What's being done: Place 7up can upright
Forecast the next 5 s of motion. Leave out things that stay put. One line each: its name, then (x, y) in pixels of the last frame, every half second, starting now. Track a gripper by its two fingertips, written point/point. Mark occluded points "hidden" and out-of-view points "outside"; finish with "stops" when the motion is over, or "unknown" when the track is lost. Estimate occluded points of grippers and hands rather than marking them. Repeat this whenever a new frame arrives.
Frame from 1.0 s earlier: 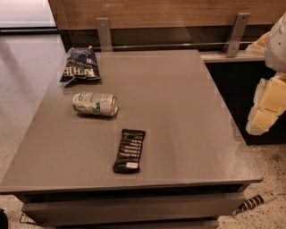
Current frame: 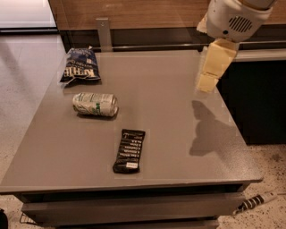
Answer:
robot gripper with yellow fingers: (201, 95)/(198, 30) (152, 99)/(153, 37) (102, 102)/(109, 44) (82, 108)/(93, 53) (82, 109)/(97, 57) (81, 112)/(102, 64) (80, 118)/(105, 74) (82, 122)/(106, 84) (91, 122)/(102, 95) (89, 120)/(100, 96) (88, 119)/(99, 96)

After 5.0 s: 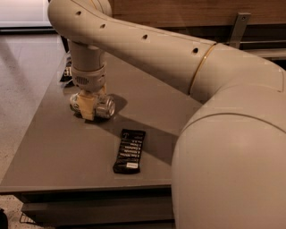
silver and green 7up can: (92, 106) (96, 99) (102, 87) (102, 77) (102, 68) (95, 73) (89, 74) (89, 77) (92, 83) (92, 87) (96, 93)
robot gripper with yellow fingers: (88, 119)/(99, 96) (90, 113)/(102, 91) (95, 102)/(106, 81) (95, 92)/(105, 71) (95, 83)/(104, 61) (88, 88)/(98, 64) (81, 89)/(93, 64) (80, 90)/(93, 67) (82, 94)/(96, 74) (81, 97)/(95, 78) (84, 103)/(99, 85)

